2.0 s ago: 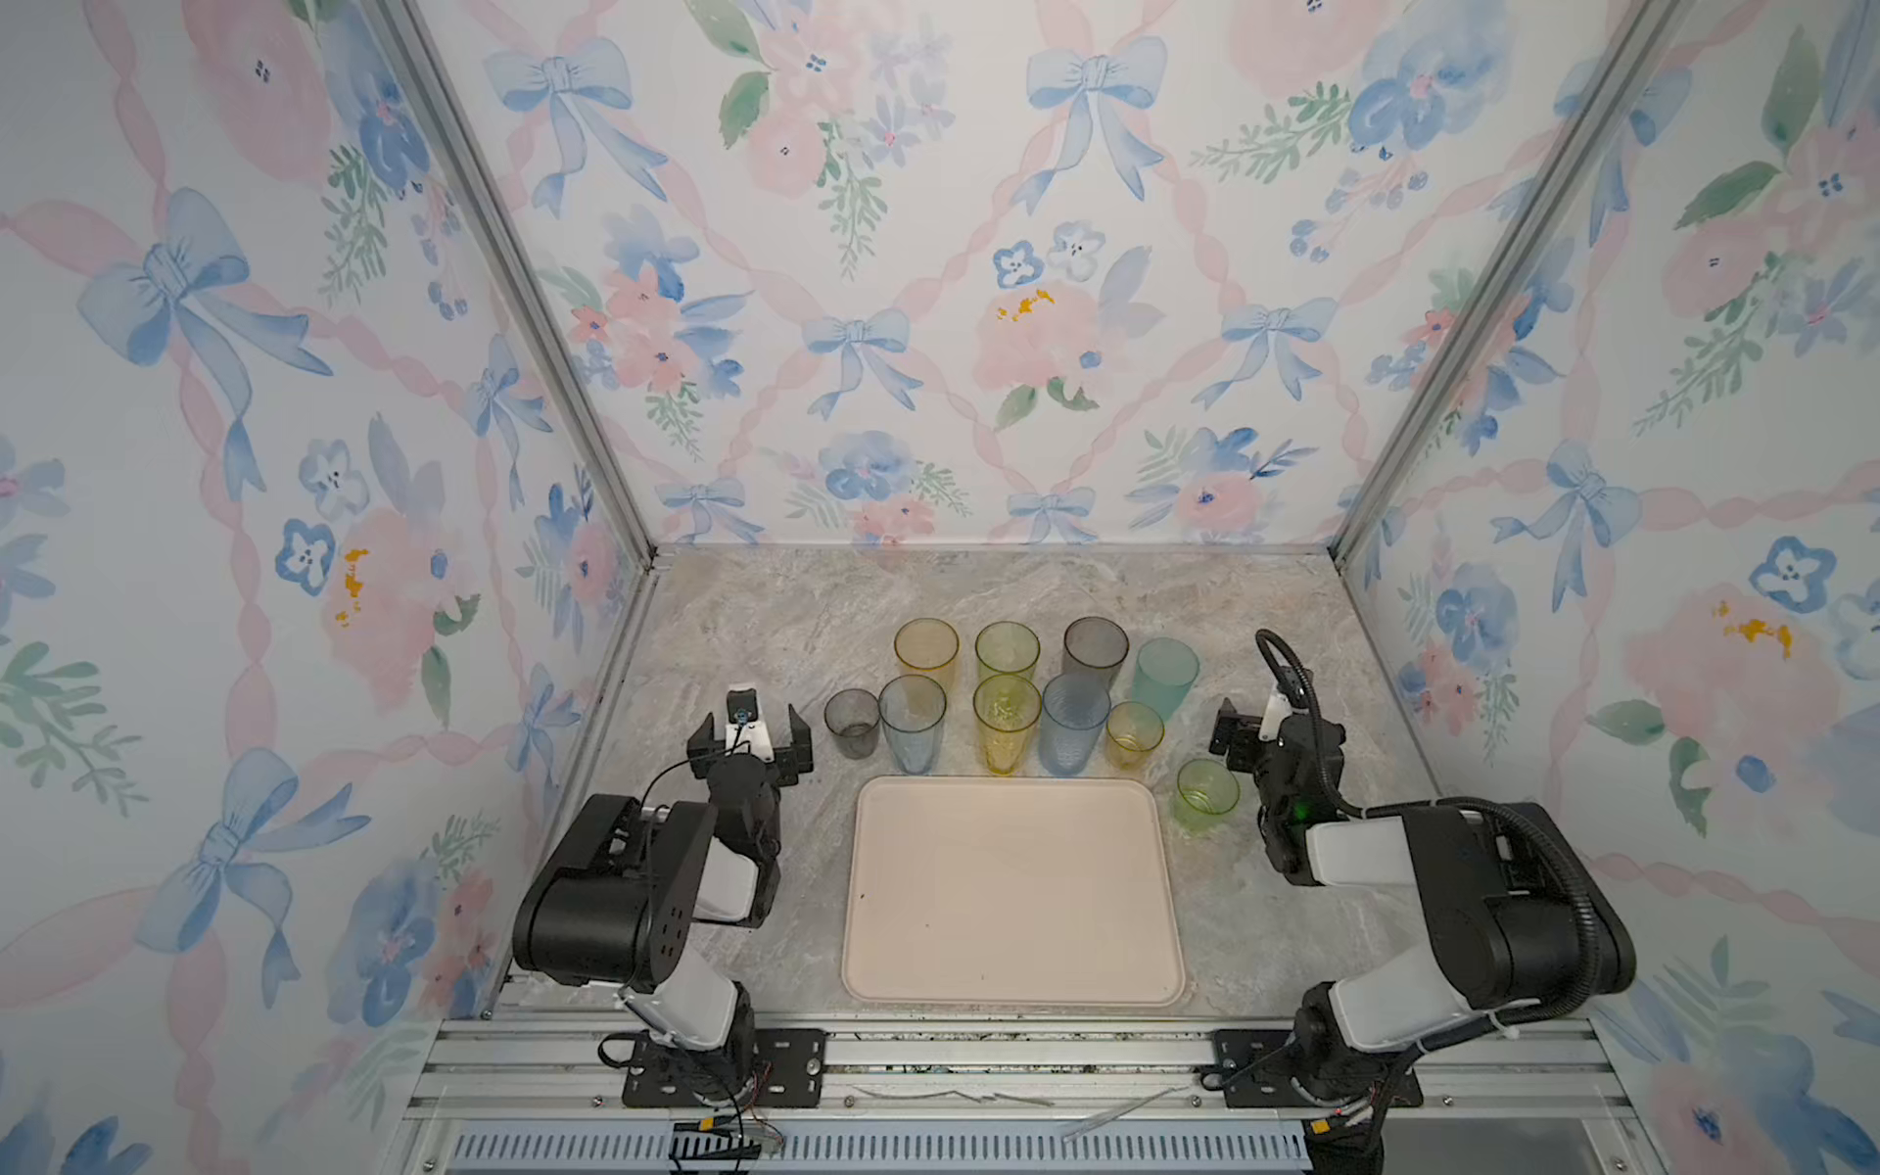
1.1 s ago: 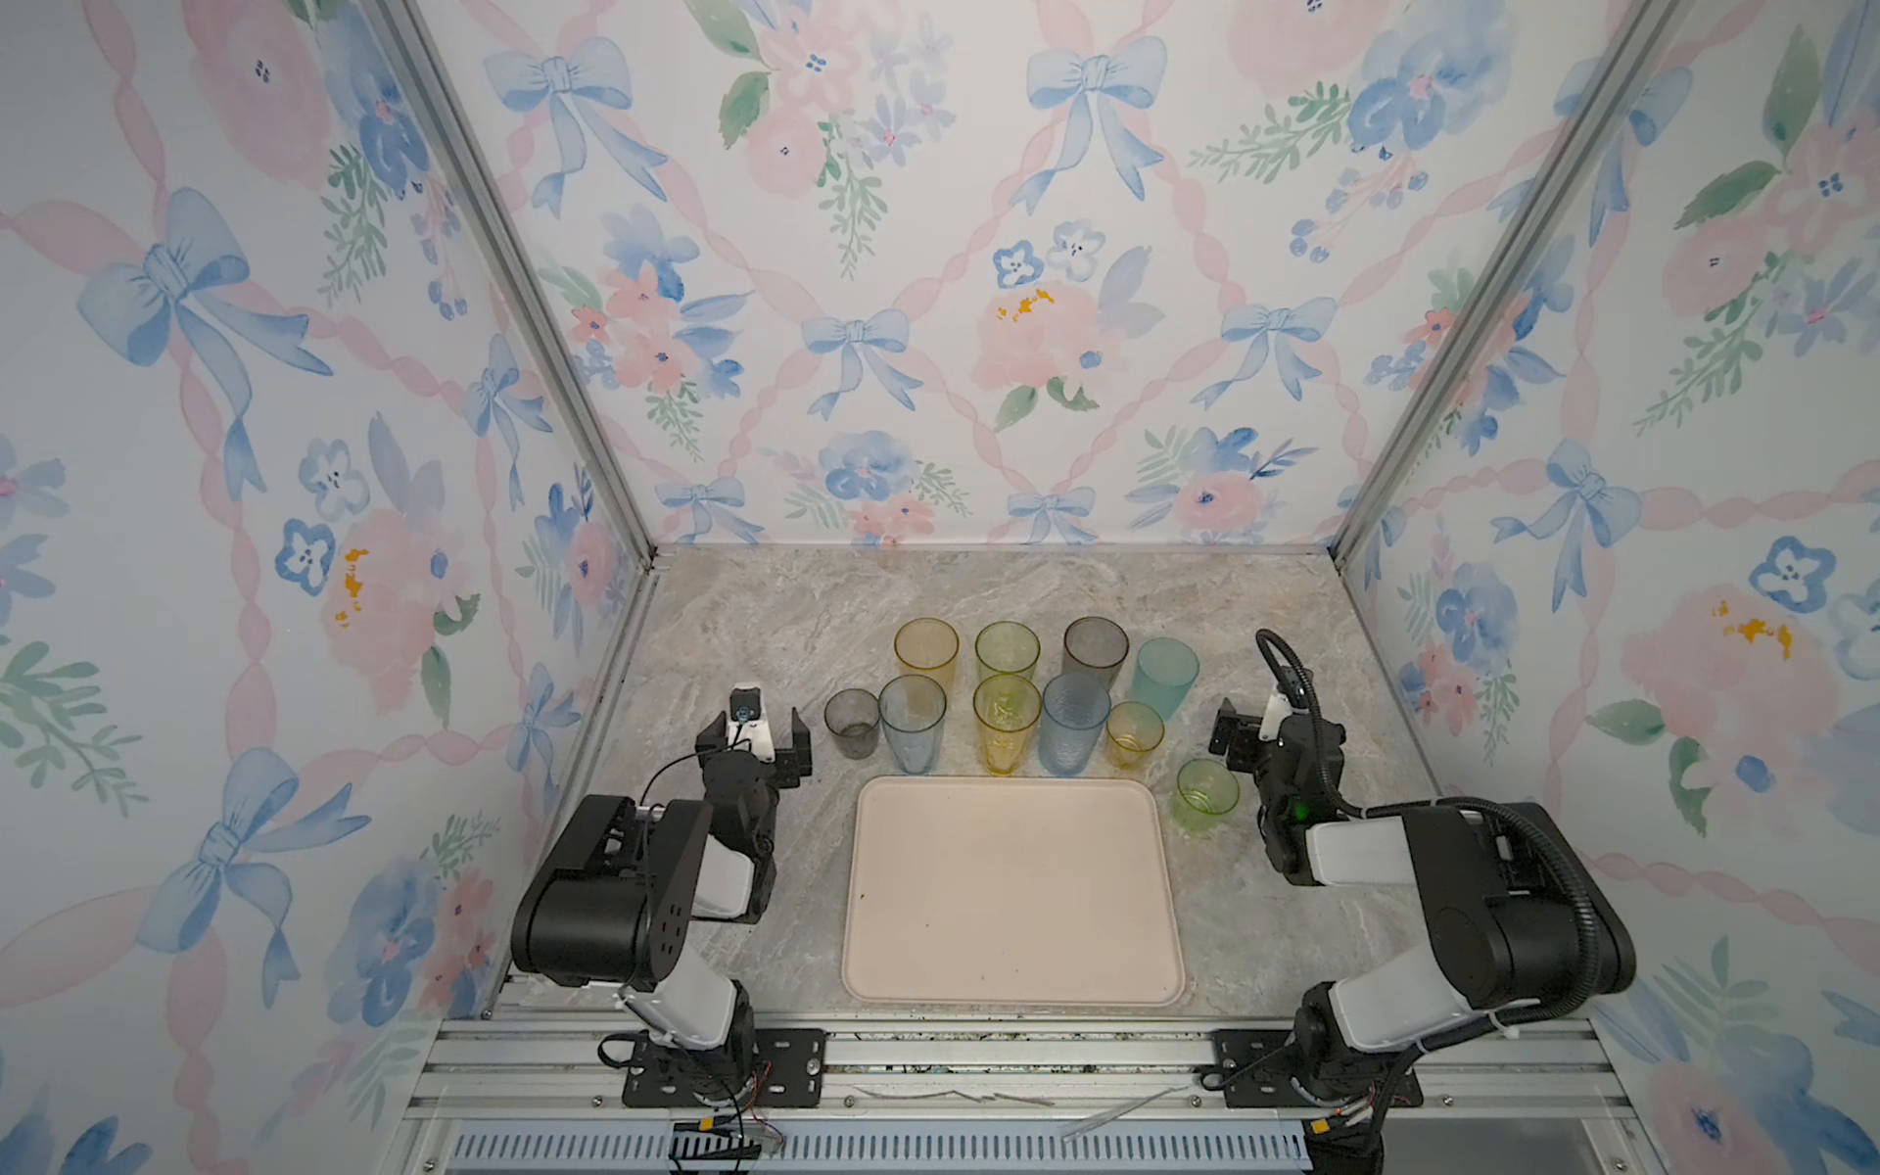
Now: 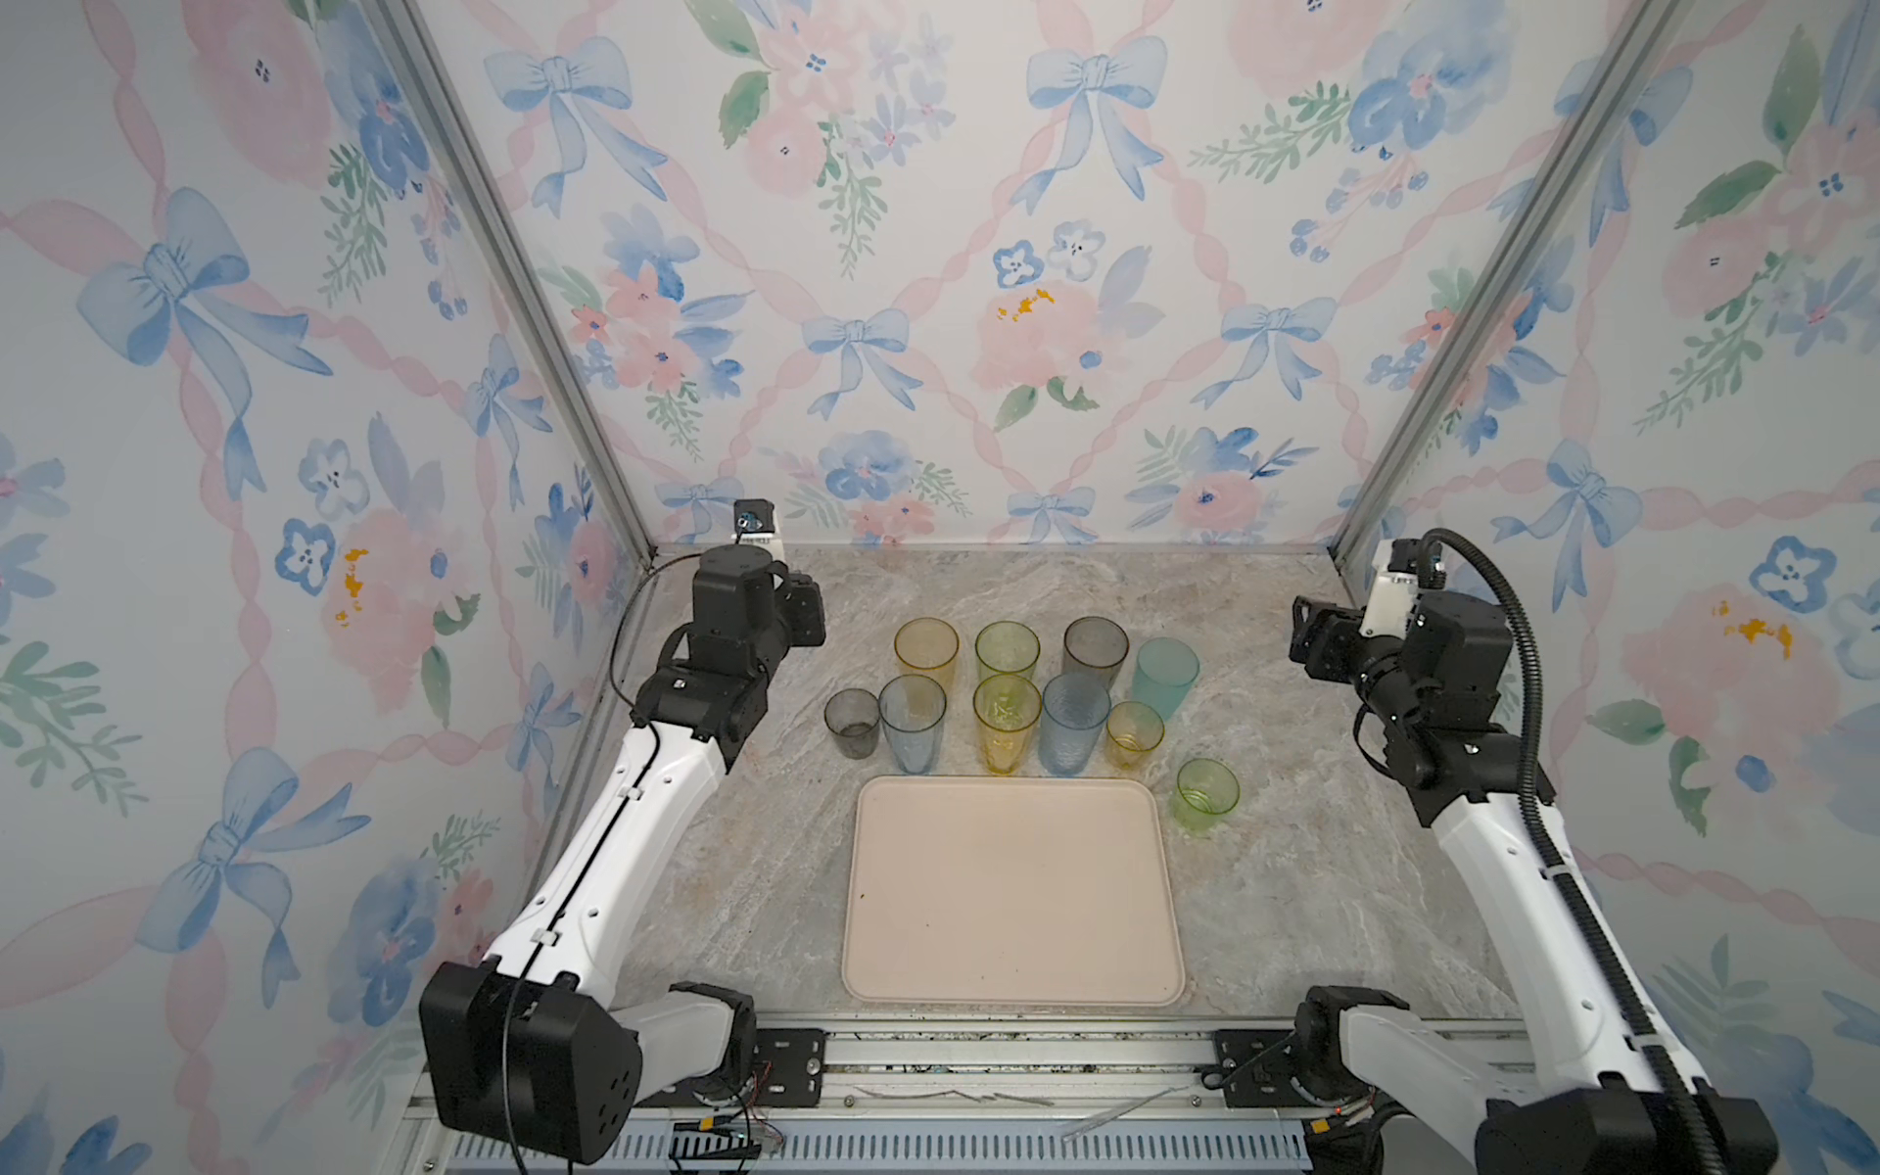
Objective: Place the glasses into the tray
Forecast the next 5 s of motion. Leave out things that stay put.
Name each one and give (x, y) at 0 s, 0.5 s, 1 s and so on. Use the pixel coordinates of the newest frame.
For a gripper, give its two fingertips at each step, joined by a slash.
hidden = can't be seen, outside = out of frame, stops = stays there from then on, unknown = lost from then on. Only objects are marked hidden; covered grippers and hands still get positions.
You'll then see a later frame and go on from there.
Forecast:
pale blue glass: (913, 723) (913, 723) (913, 723) (913, 723) (913, 723) (915, 723) (916, 718) (915, 709) (904, 754) (887, 793) (893, 787)
robot's left gripper: (787, 578)/(799, 578) (882, 661)/(888, 662) (879, 695)/(893, 697) (873, 708)/(888, 710) (878, 708)/(889, 710) (883, 707)/(889, 708) (887, 704)/(889, 704) (881, 679)/(883, 679) (867, 747)/(869, 748) (855, 775)/(857, 775) (861, 768)/(863, 768)
robot's right gripper: (1298, 603)/(1358, 612) (1226, 611)/(1276, 618) (1199, 614)/(1248, 619) (1199, 613)/(1249, 619) (1212, 609)/(1263, 616) (1223, 606)/(1274, 614) (1226, 608)/(1276, 617) (1225, 608)/(1274, 617) (1212, 613)/(1261, 619) stops

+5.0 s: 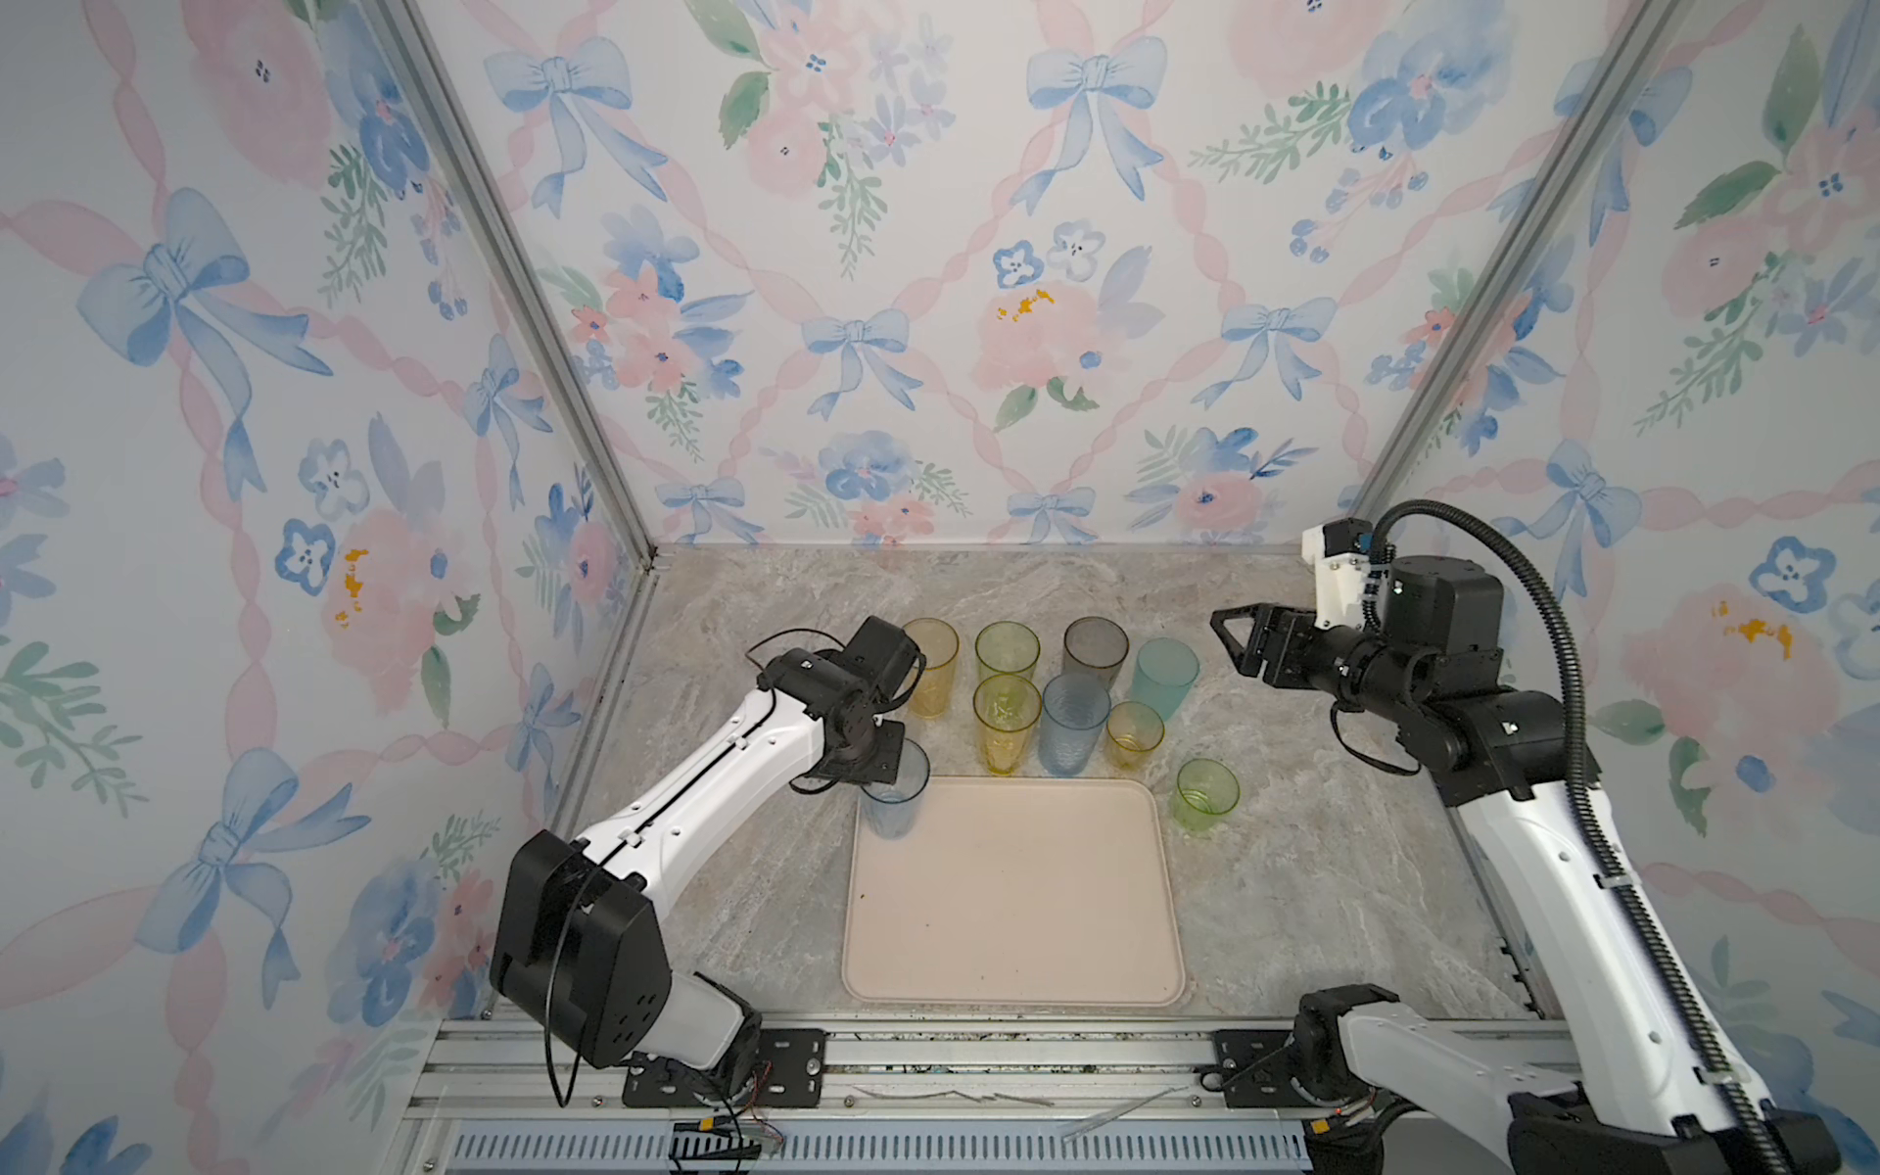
robot's left gripper: (861, 768)/(863, 768) (858, 764)/(860, 764) (853, 762)/(867, 764) (849, 758)/(865, 759) (847, 739)/(863, 740) (847, 679)/(862, 679) (876, 648)/(892, 650) (887, 632)/(906, 634) stops
robot's right gripper: (1213, 618)/(1262, 623) (1212, 622)/(1261, 627) (1212, 625)/(1261, 630) (1208, 625)/(1259, 630) (1208, 625)/(1258, 630) (1174, 627)/(1219, 628) (1166, 640)/(1213, 641) (1159, 625)/(1208, 627) stops

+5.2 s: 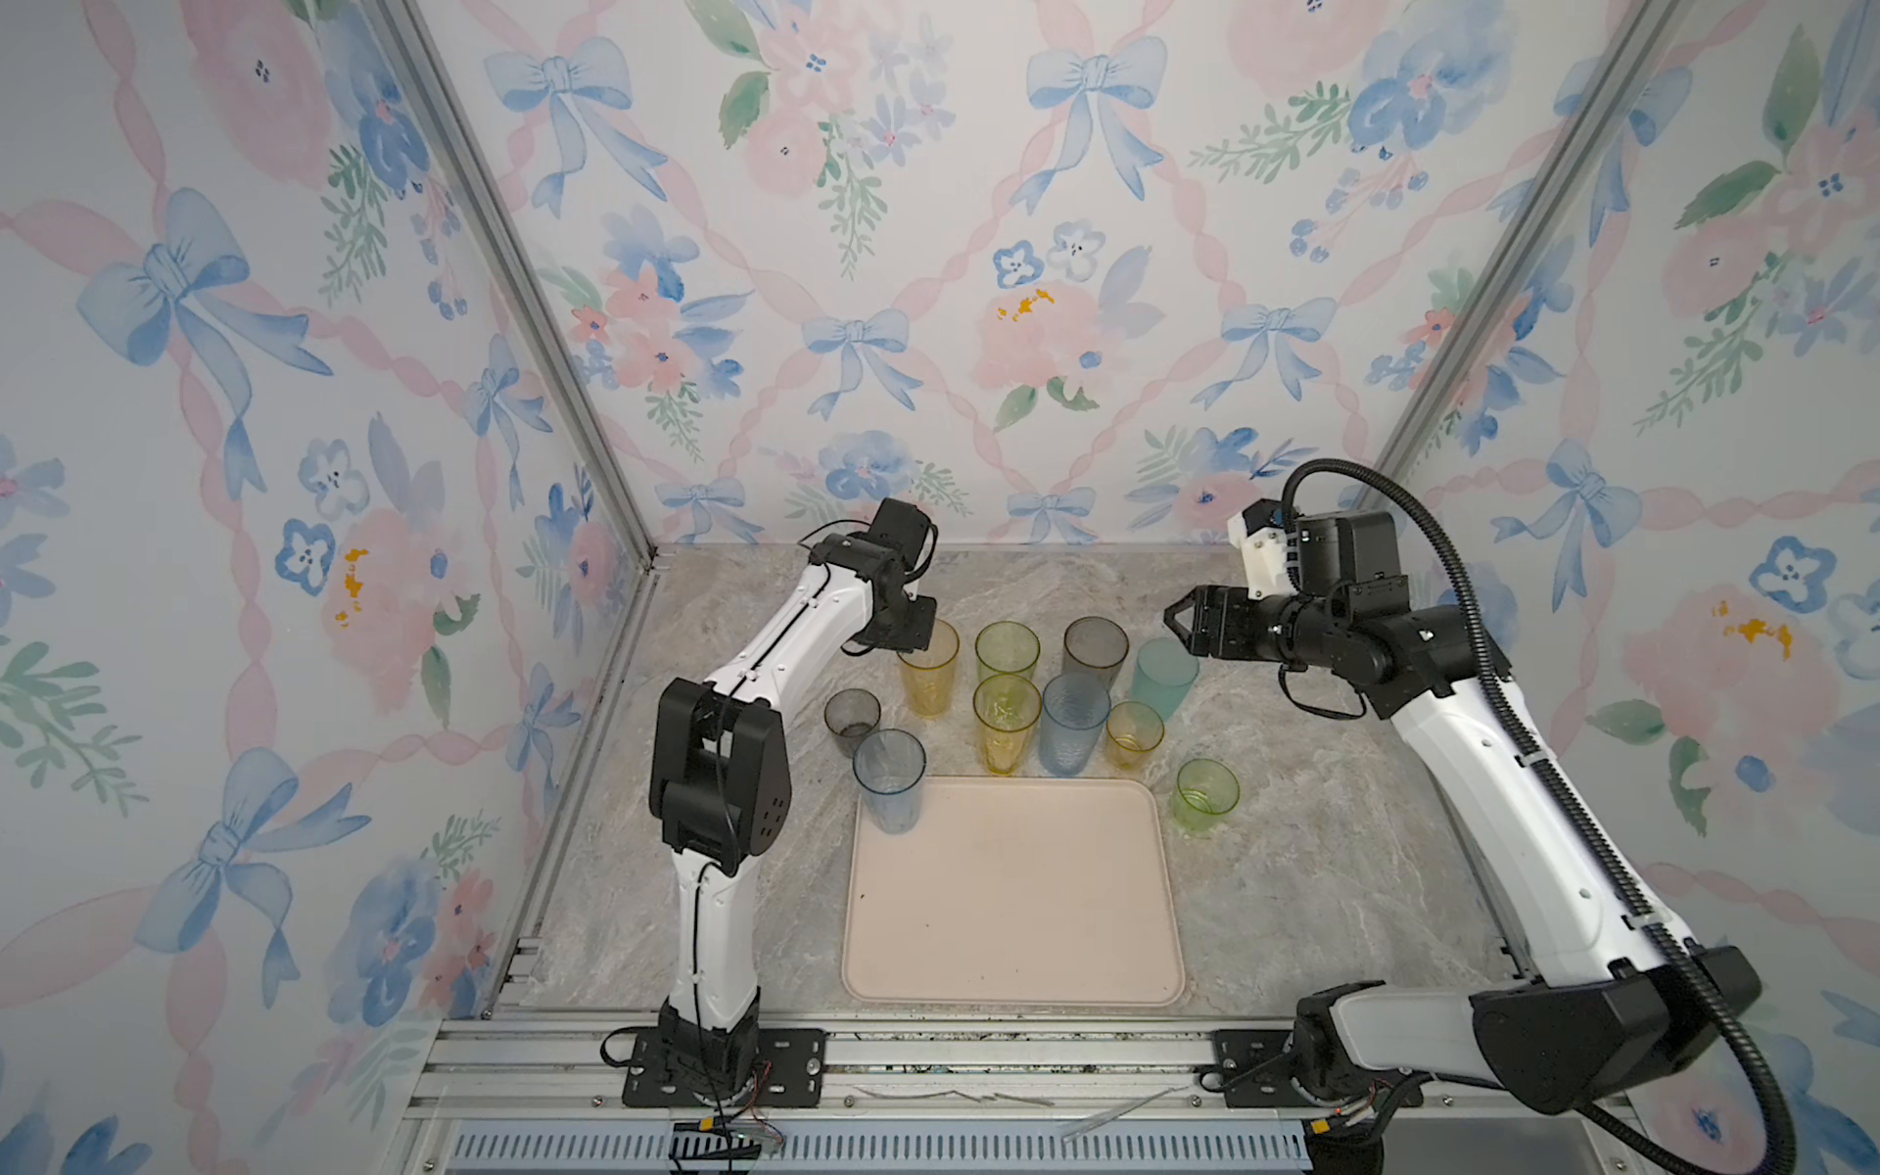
tall amber glass: (928, 667) (928, 667) (925, 656) (917, 613) (893, 587) (883, 667) (913, 770) (936, 856) (900, 883) (879, 874) (882, 866)
robot's left gripper: (900, 639)/(910, 641) (900, 646)/(902, 647) (898, 644)/(899, 644) (884, 593)/(885, 593) (850, 573)/(852, 573) (825, 663)/(826, 663) (902, 773)/(904, 773) (894, 843)/(896, 843) (859, 877)/(861, 878) (839, 869)/(841, 869) (847, 853)/(849, 853)
robot's right gripper: (1168, 615)/(1218, 619) (1170, 620)/(1220, 624) (1171, 624)/(1220, 627) (1167, 625)/(1216, 628) (1138, 634)/(1187, 636) (1126, 636)/(1179, 633) (1175, 650)/(1231, 644) (1178, 653)/(1233, 646) (1170, 658)/(1222, 651) stops

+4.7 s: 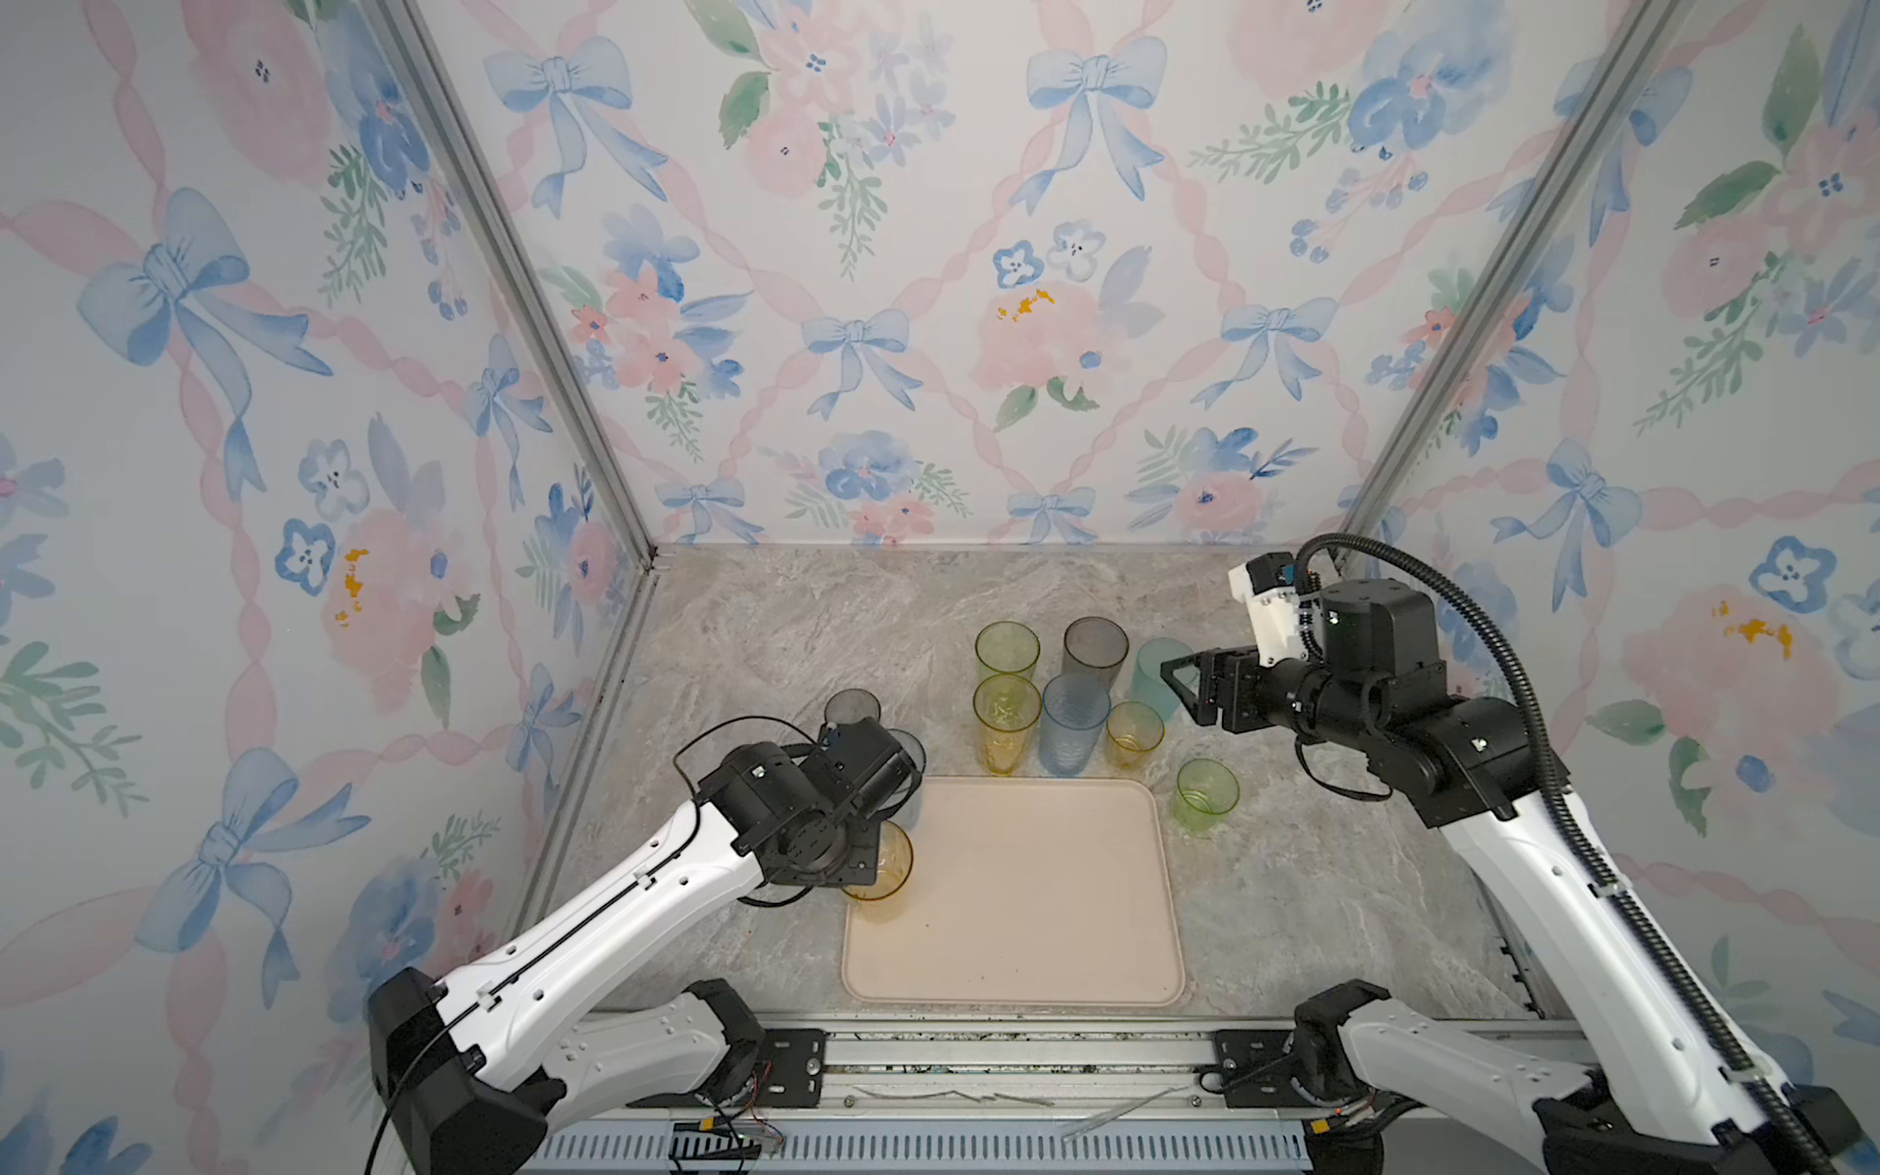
robot's left gripper: (836, 861)/(837, 861) (851, 852)/(852, 852) (848, 850)/(849, 850) (847, 849)/(849, 849) (842, 844)/(850, 844) (837, 835)/(854, 837) (834, 817)/(861, 819) (833, 703)/(853, 703) (850, 627)/(871, 627) (830, 614)/(852, 614) (814, 610)/(835, 610)
robot's right gripper: (1164, 669)/(1216, 661) (1164, 667)/(1216, 660) (1165, 665)/(1217, 659) (1164, 665)/(1215, 659) (1162, 666)/(1213, 659) (1161, 666)/(1212, 660) (1157, 667)/(1208, 662) (1147, 638)/(1180, 636) (1034, 637)/(1061, 630) (1027, 652)/(1052, 644) (1016, 651)/(1038, 645)

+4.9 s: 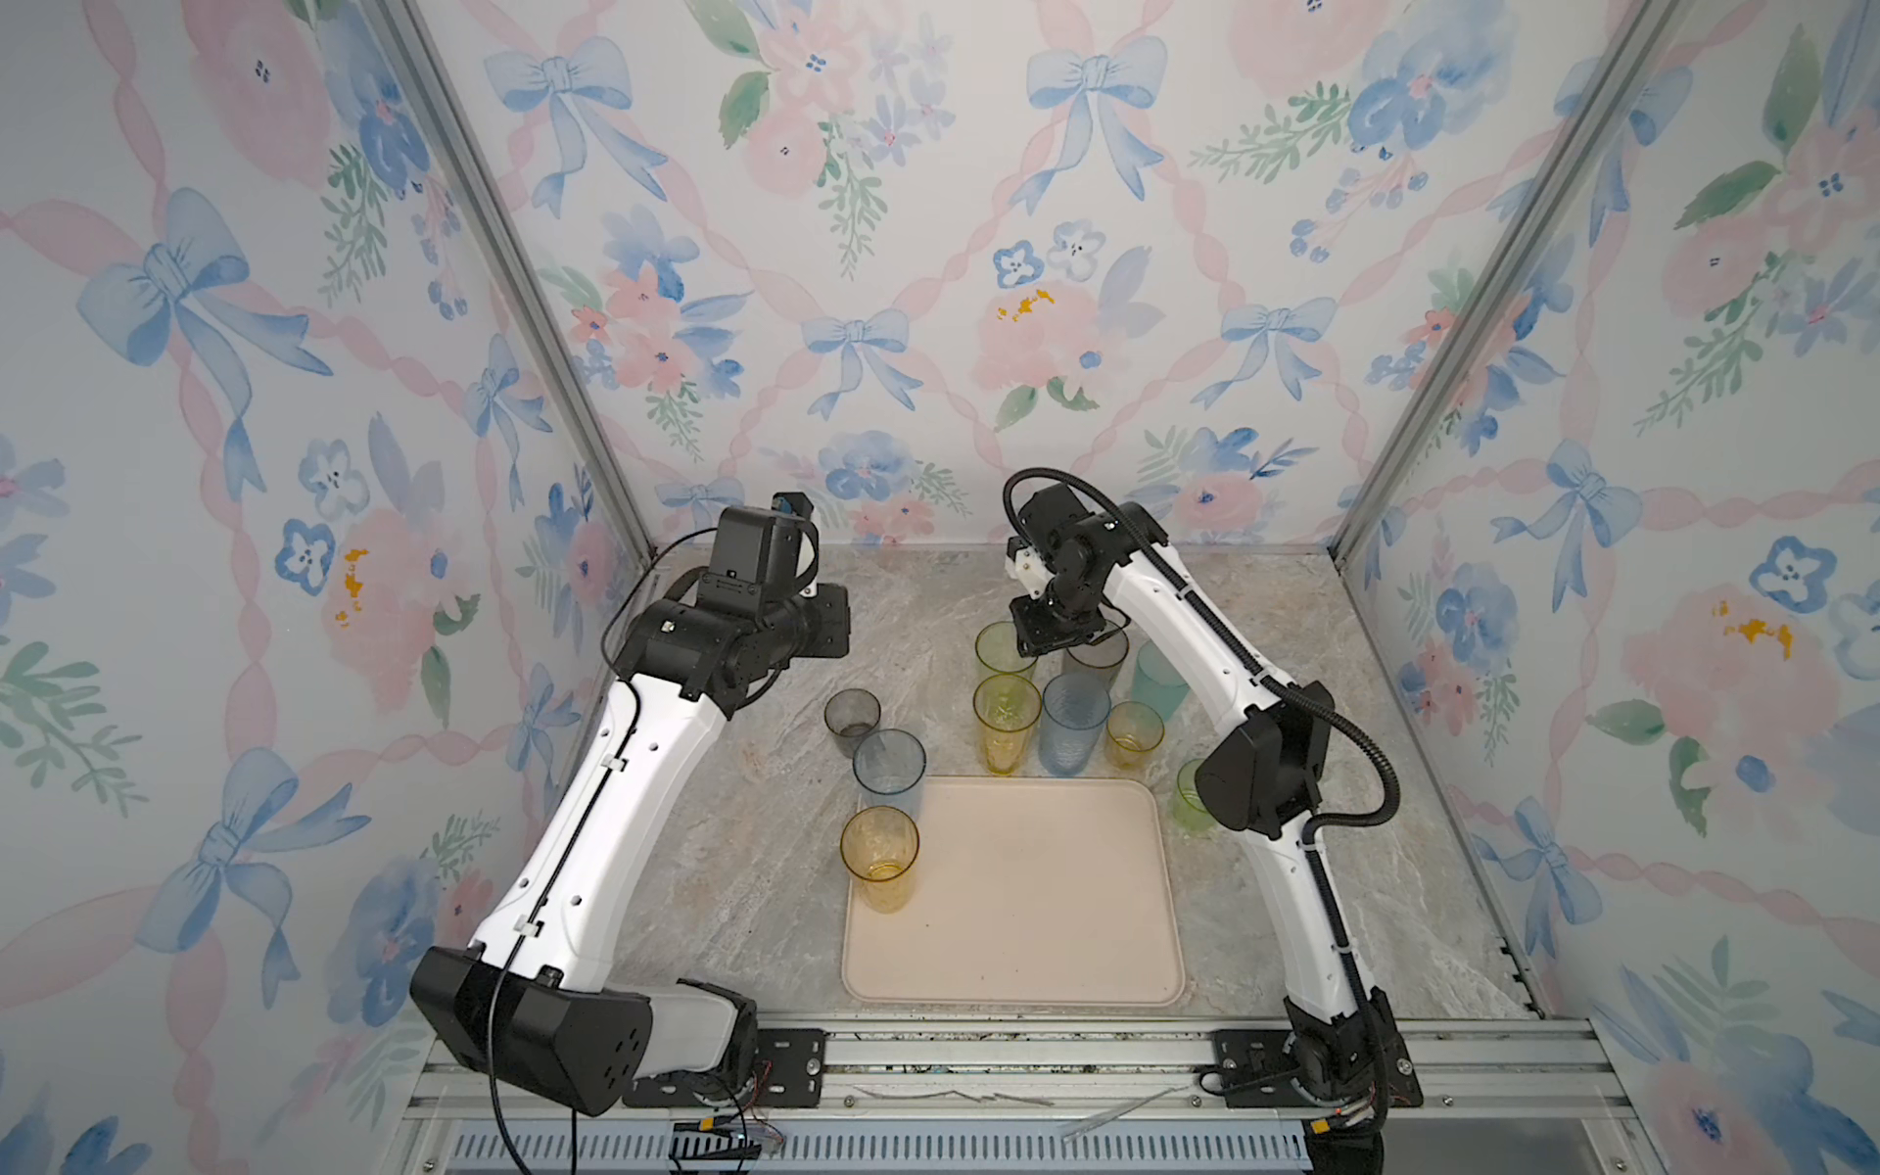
tall green glass: (1005, 667) (1001, 664) (1002, 648) (1016, 583) (1043, 602) (1040, 761) (1002, 798) (987, 800) (980, 801) stops
robot's right gripper: (1019, 652)/(1042, 646) (1013, 649)/(1028, 645) (1021, 637)/(1022, 637) (1015, 578)/(1018, 578) (1093, 565)/(1095, 564) (1068, 749)/(1070, 747) (1019, 767)/(1021, 765) (1003, 765)/(1004, 763) stops

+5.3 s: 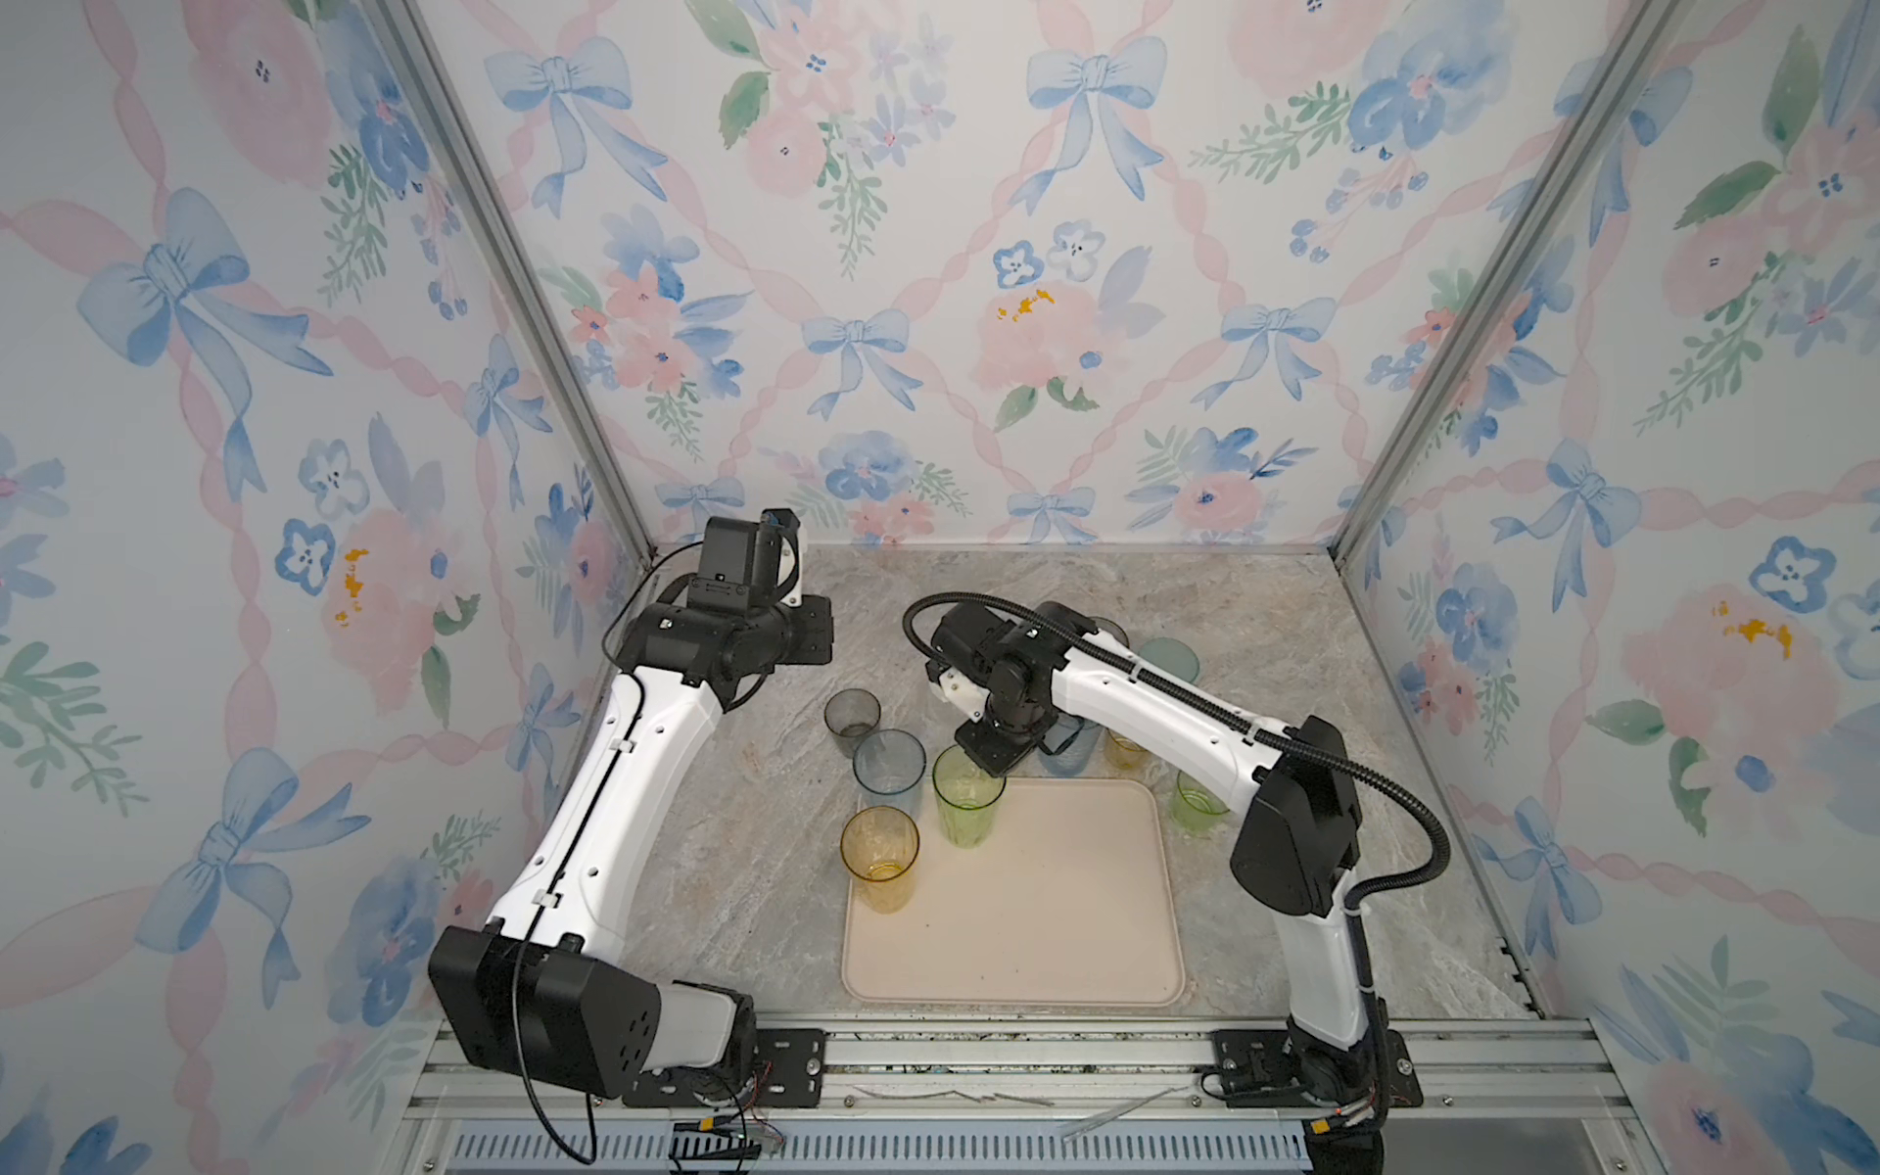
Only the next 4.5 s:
robot's right gripper: (988, 765)/(999, 755) (980, 756)/(995, 743) (983, 752)/(1001, 737) (998, 715)/(1016, 700) (1014, 677)/(1029, 667) (1013, 678)/(1030, 665) (1012, 685)/(1029, 673) (1010, 687)/(1024, 677) (1014, 688)/(1016, 686) (1009, 667)/(1011, 666)

